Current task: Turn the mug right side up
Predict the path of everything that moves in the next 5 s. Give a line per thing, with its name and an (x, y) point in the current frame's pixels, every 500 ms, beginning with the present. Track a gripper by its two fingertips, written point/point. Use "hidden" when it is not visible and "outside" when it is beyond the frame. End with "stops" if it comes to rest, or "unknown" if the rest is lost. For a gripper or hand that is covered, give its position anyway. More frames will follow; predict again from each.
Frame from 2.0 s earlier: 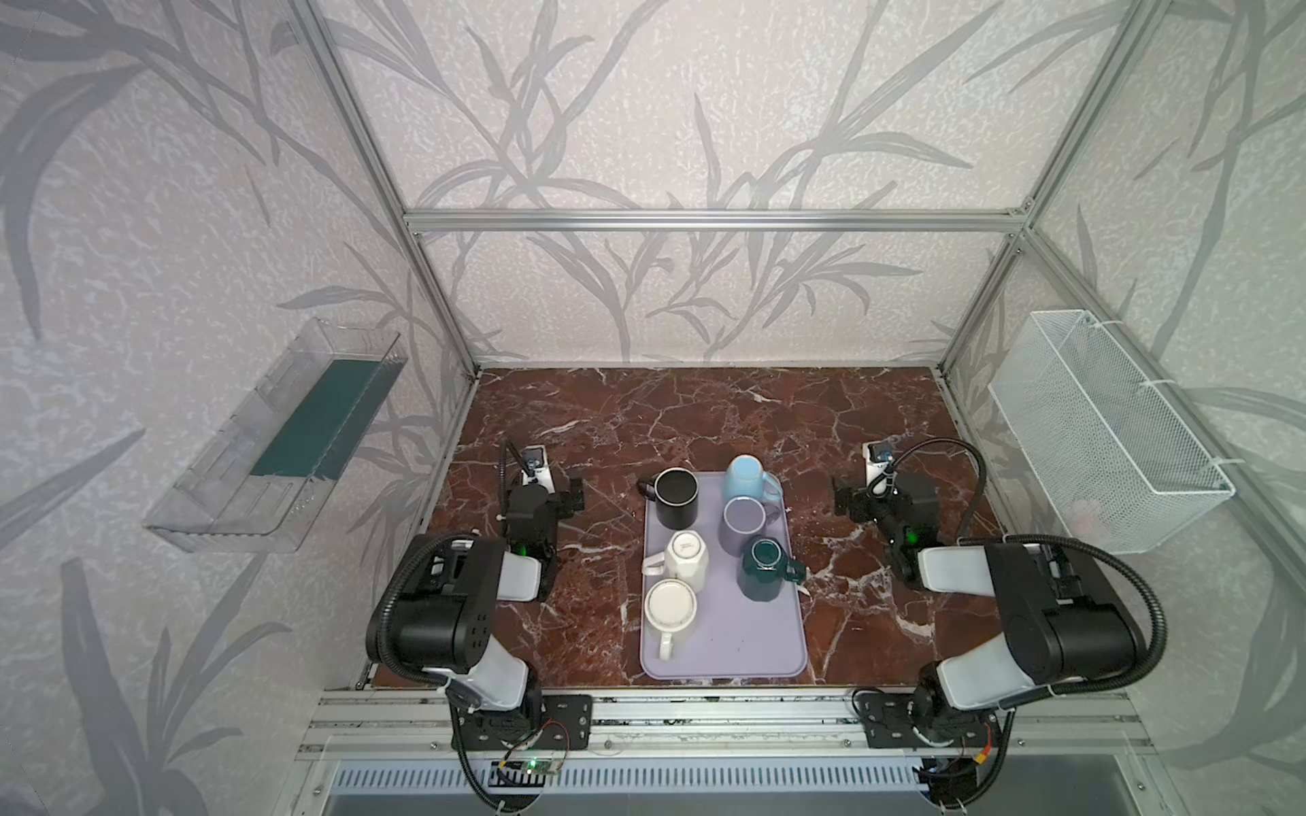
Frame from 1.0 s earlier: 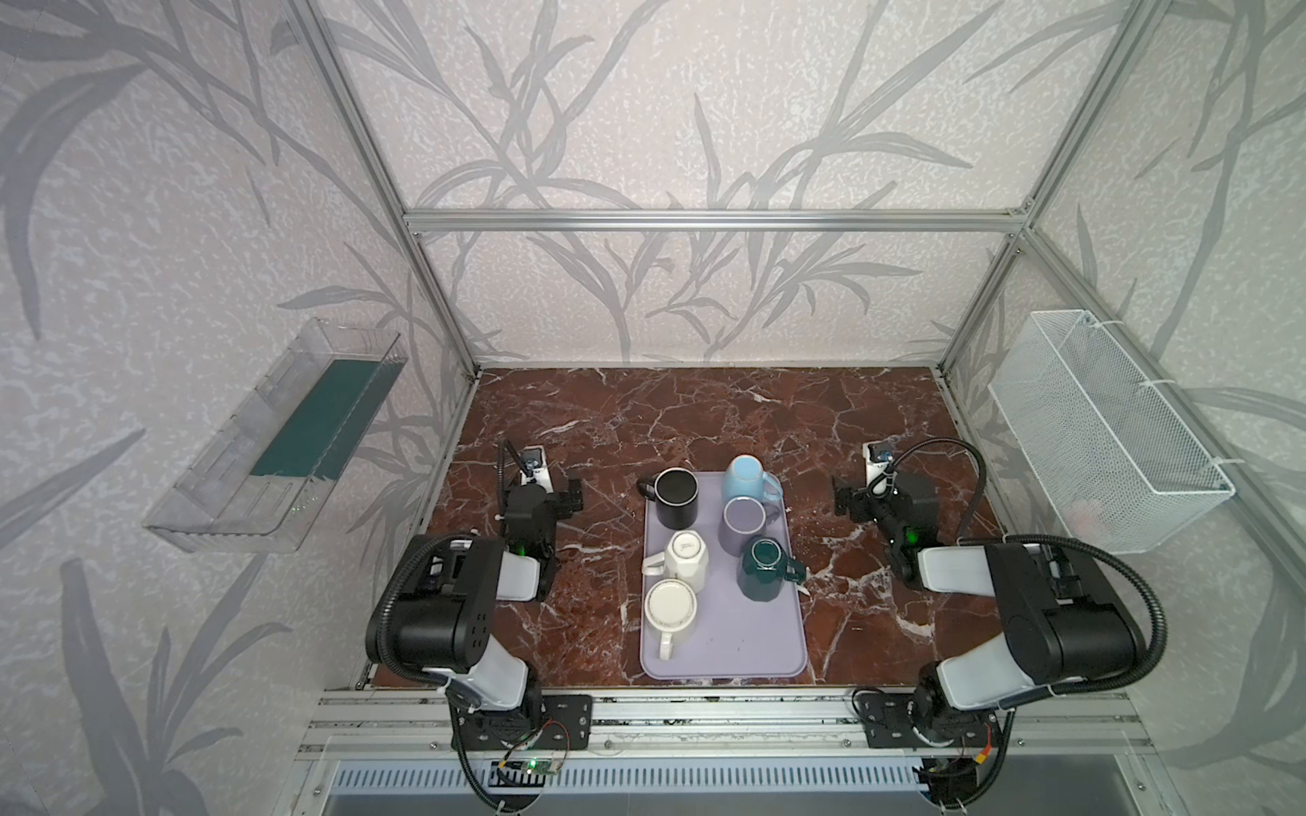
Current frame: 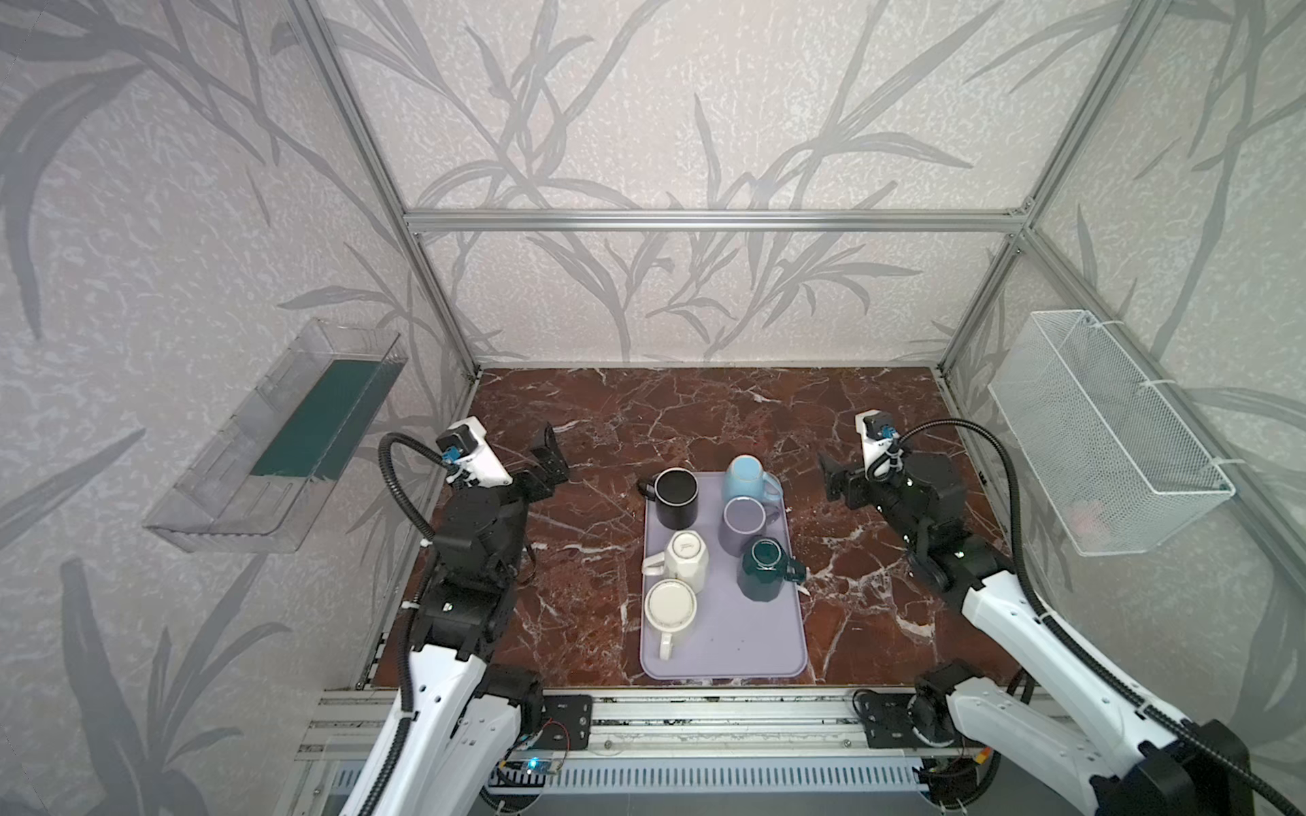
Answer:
light blue mug: (747, 481) (747, 481) (747, 481) (747, 481) (747, 481) (747, 481) (746, 480) (745, 469) (747, 449) (749, 428) (753, 412)
robot's left gripper: (493, 441)/(547, 424) (534, 457)/(576, 446) (554, 464)/(594, 454) (552, 466)/(592, 456) (549, 467)/(590, 456) (548, 469)/(589, 459) (546, 468)/(588, 458) (544, 466)/(586, 456) (546, 466)/(586, 457) (555, 458)/(592, 449) (612, 451)/(632, 435)
robot's right gripper: (820, 453)/(869, 437) (790, 481)/(822, 460) (779, 490)/(794, 476) (768, 500)/(776, 486) (771, 493)/(778, 481) (768, 492)/(775, 481) (767, 497)/(770, 492) (766, 492)/(768, 490) (763, 474)/(766, 473) (759, 454)/(762, 453) (754, 432)/(756, 433)

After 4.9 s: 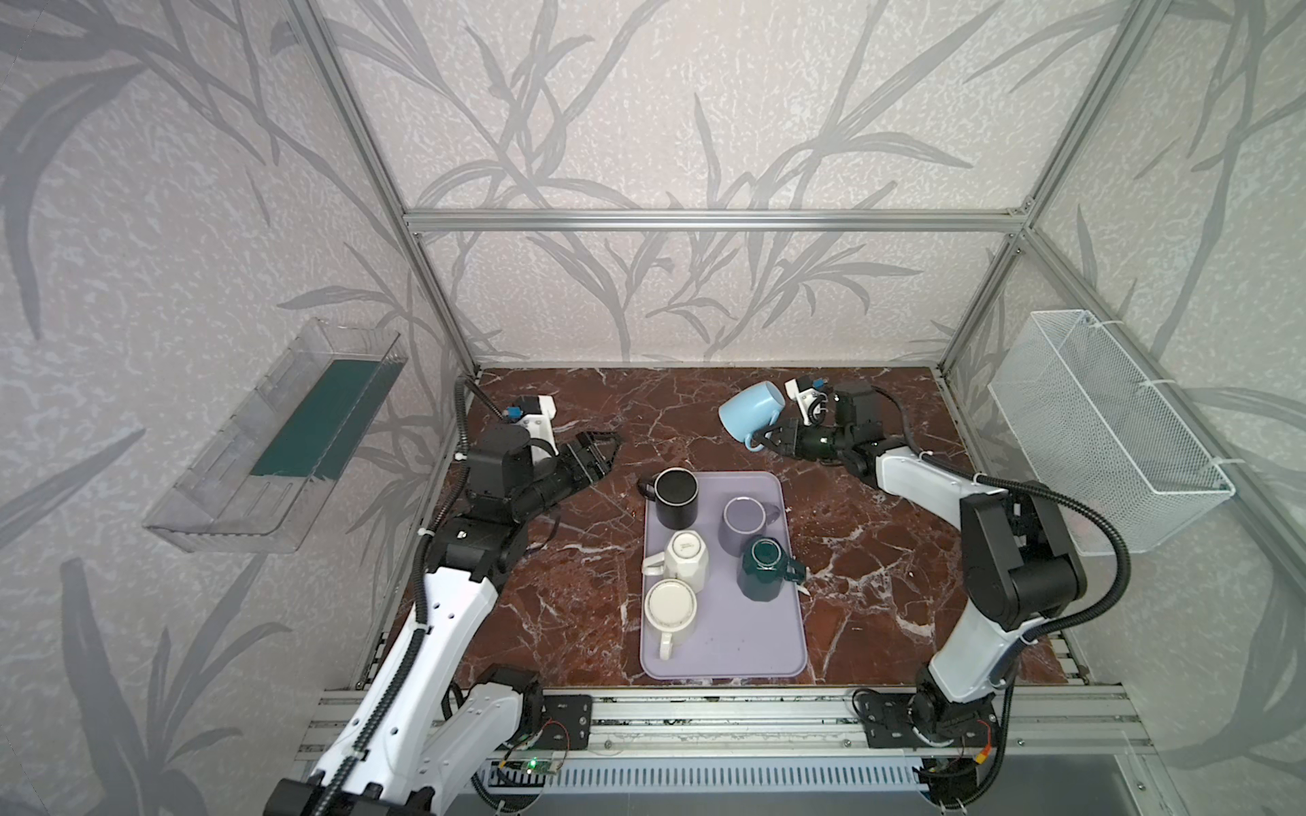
robot's left gripper: (596, 451)/(620, 437) (687, 456)/(699, 439) (721, 441)/(729, 428) (706, 430)/(722, 430) (729, 435)/(745, 439) (731, 426)/(747, 431) (738, 418)/(747, 421) (737, 418)/(742, 420) (731, 425)/(736, 427) (728, 420)/(732, 423) (721, 421)/(725, 423)
robot's right gripper: (755, 436)/(757, 436) (744, 418)/(745, 419) (742, 409)/(742, 410) (739, 393)/(739, 394) (737, 395)/(737, 397) (731, 397)/(731, 398) (733, 395)/(732, 396) (730, 395)/(729, 397) (726, 404)/(725, 406) stops

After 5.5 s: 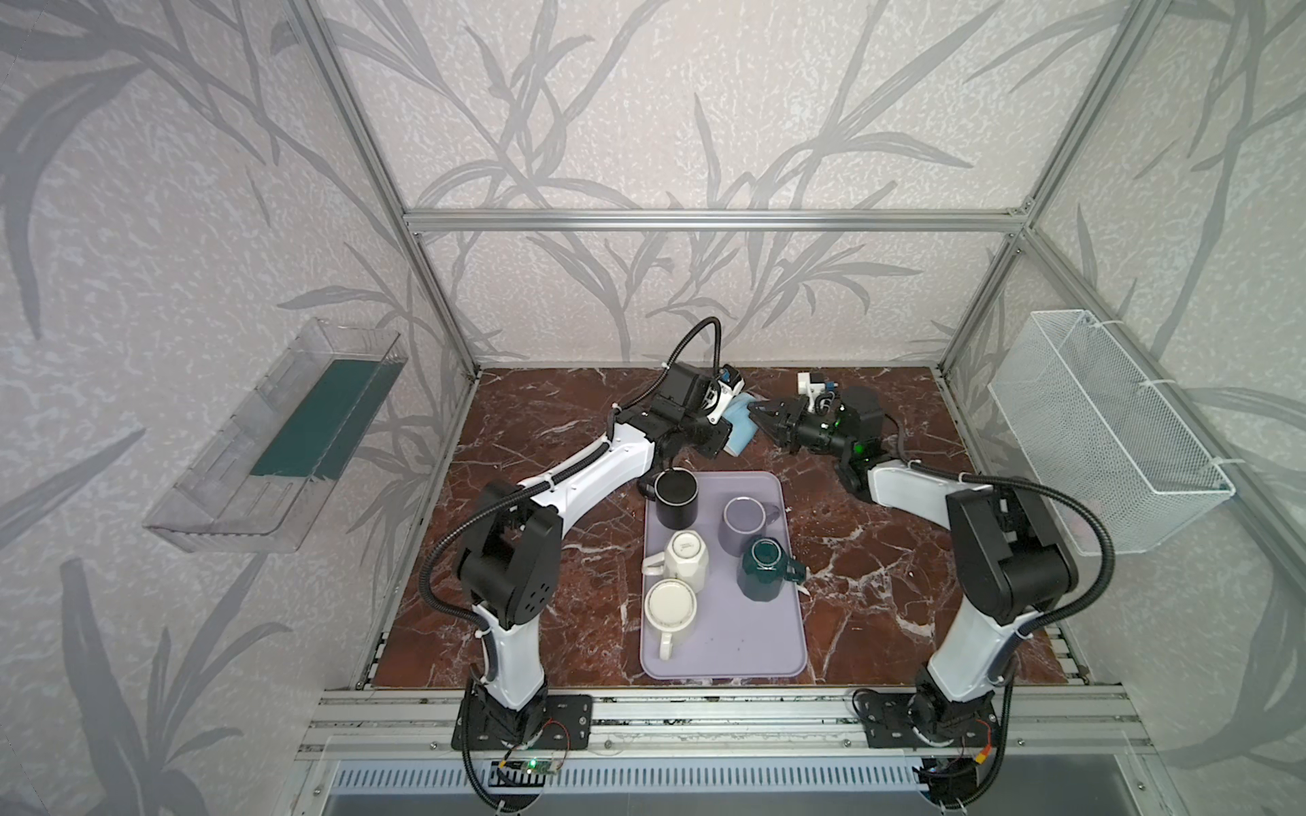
light blue mug: (739, 422) (740, 420) (744, 426) (745, 431) (745, 437) (745, 443) (743, 443) (743, 439) (735, 447) (727, 445) (716, 439)
robot's left gripper: (722, 424)/(726, 427) (720, 416)/(724, 419) (726, 427)/(728, 430) (731, 424)/(734, 428) (733, 428)/(736, 431) (727, 434)/(729, 438) (726, 434)/(728, 438) (728, 428)/(730, 432) (724, 421)/(726, 426) (719, 416)/(722, 420) (706, 403)/(709, 406)
robot's right gripper: (749, 407)/(750, 414) (779, 379)/(785, 377) (771, 407)/(775, 396) (757, 423)/(758, 408) (740, 423)/(740, 408) (740, 423)/(740, 408) (738, 436)/(737, 420) (736, 426)/(735, 415) (731, 428)/(730, 423) (726, 427)/(726, 422) (720, 415)/(720, 411)

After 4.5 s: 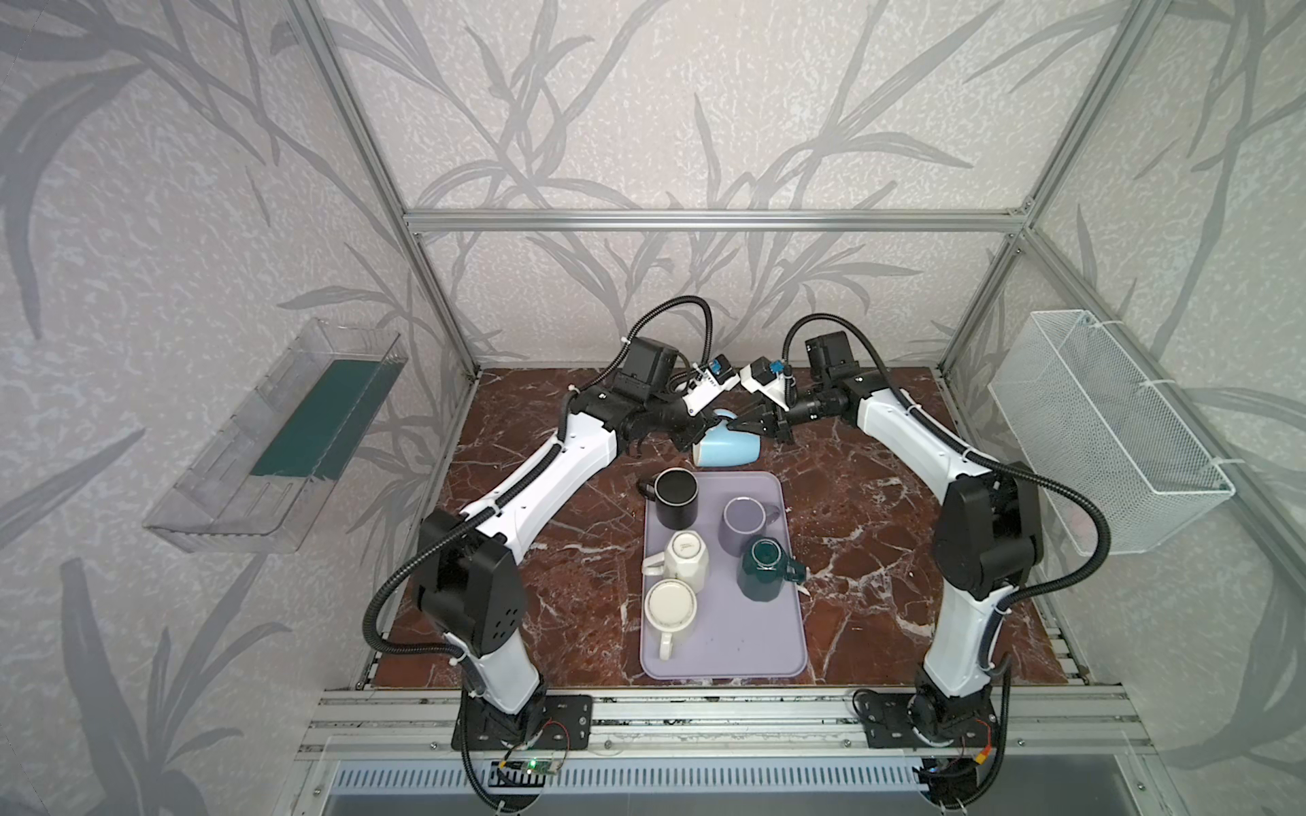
light blue mug: (727, 445) (716, 439) (718, 440) (727, 454) (731, 443) (741, 424) (751, 418) stops
robot's left gripper: (719, 416)/(722, 420) (706, 403)/(709, 406) (711, 399)/(714, 403) (710, 380)/(721, 392) (682, 367)/(696, 376) (654, 386)/(670, 390) (686, 407)/(701, 408) (719, 403)/(732, 402) (726, 415)/(740, 412) (726, 402)/(737, 399) (725, 406)/(733, 404)
robot's right gripper: (726, 427)/(726, 422) (720, 415)/(720, 411) (722, 413)/(723, 409) (724, 423)/(725, 421) (735, 419)/(736, 418) (761, 408)/(763, 407) (775, 407)/(776, 407) (774, 396)/(775, 396) (768, 395)/(769, 394) stops

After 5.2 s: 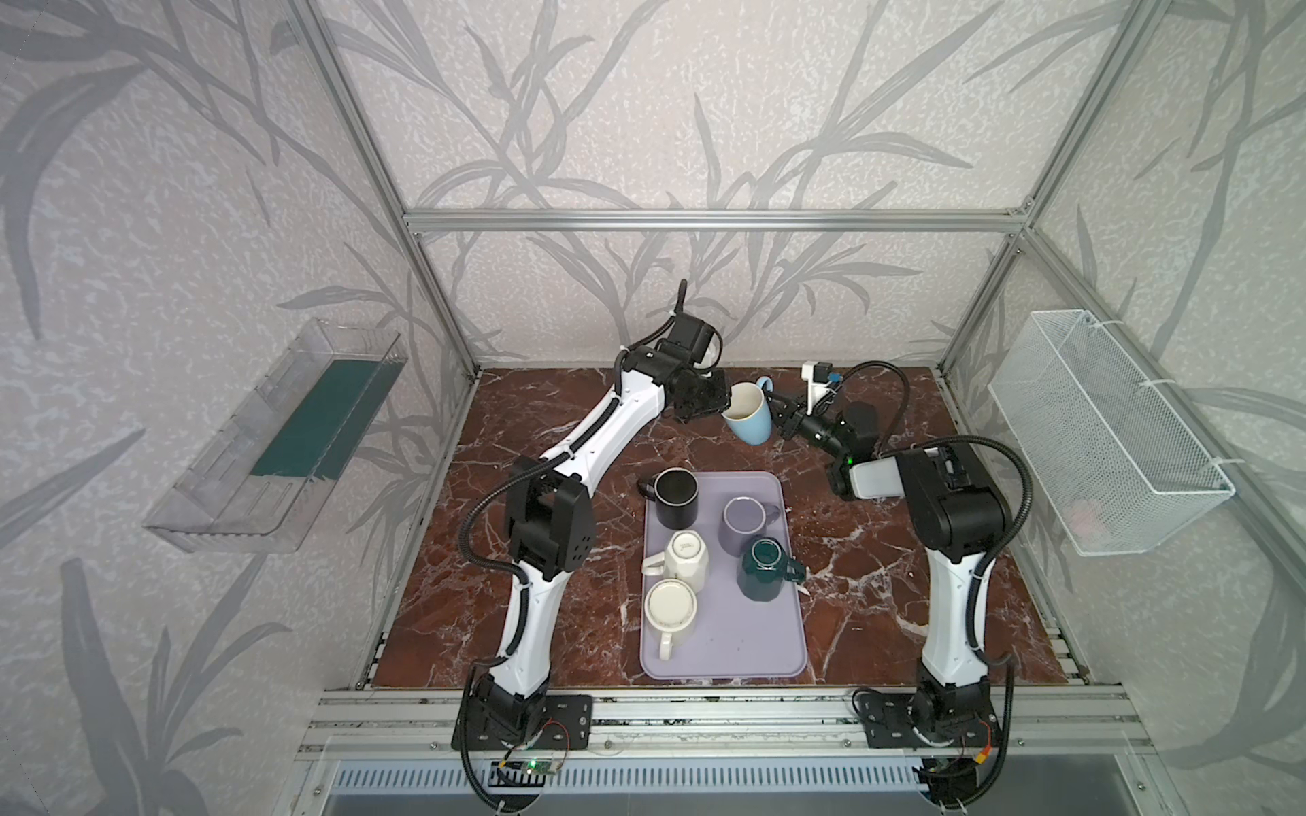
light blue mug: (749, 412) (748, 412) (746, 412) (742, 419) (730, 415) (724, 421) (728, 432) stops
robot's right gripper: (761, 392)/(762, 392) (759, 394)/(760, 394) (759, 393)/(762, 391) (759, 403)/(764, 399) (765, 407)/(770, 402) (773, 405)/(777, 403) (770, 426)/(774, 415) (769, 408)/(772, 391) (768, 425)/(768, 408) (764, 426)/(764, 416) (758, 424)/(758, 419)

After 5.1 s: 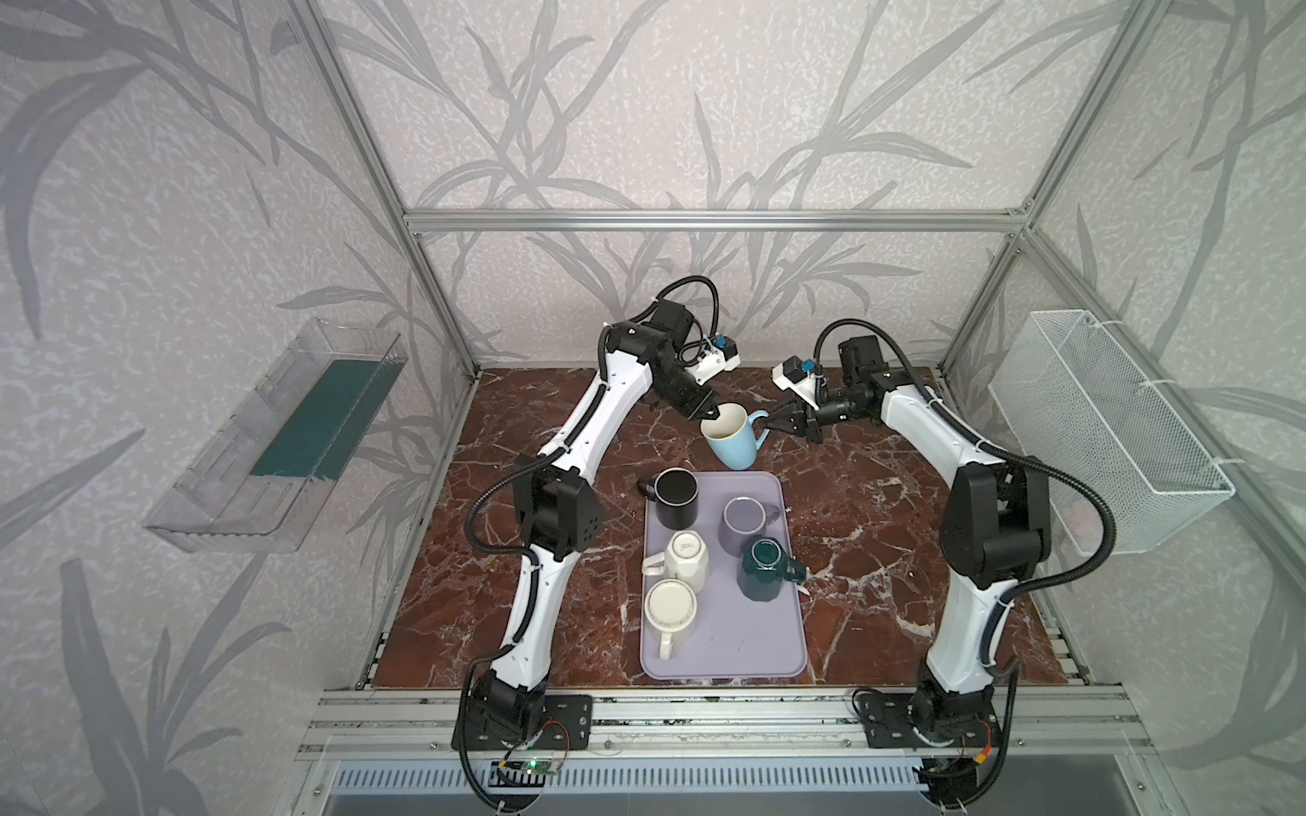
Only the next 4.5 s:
light blue mug: (731, 435) (736, 451) (749, 447) (765, 431) (782, 414) (782, 420) (782, 425) stops
robot's left gripper: (720, 415)/(720, 415) (719, 392)/(723, 396) (705, 384)/(709, 386) (679, 386)/(683, 387) (660, 415)/(664, 416) (658, 429)/(662, 429) (660, 427)/(665, 428) (661, 428)/(665, 429) (658, 431)/(666, 432) (641, 452)/(651, 453)
robot's right gripper: (758, 424)/(758, 420) (758, 445)/(759, 441) (762, 429)/(765, 426) (775, 419)/(779, 417) (794, 411)/(799, 410) (797, 422)/(802, 421) (796, 433)/(801, 432) (794, 441)/(804, 440) (790, 447)/(810, 445) (797, 453)/(820, 448)

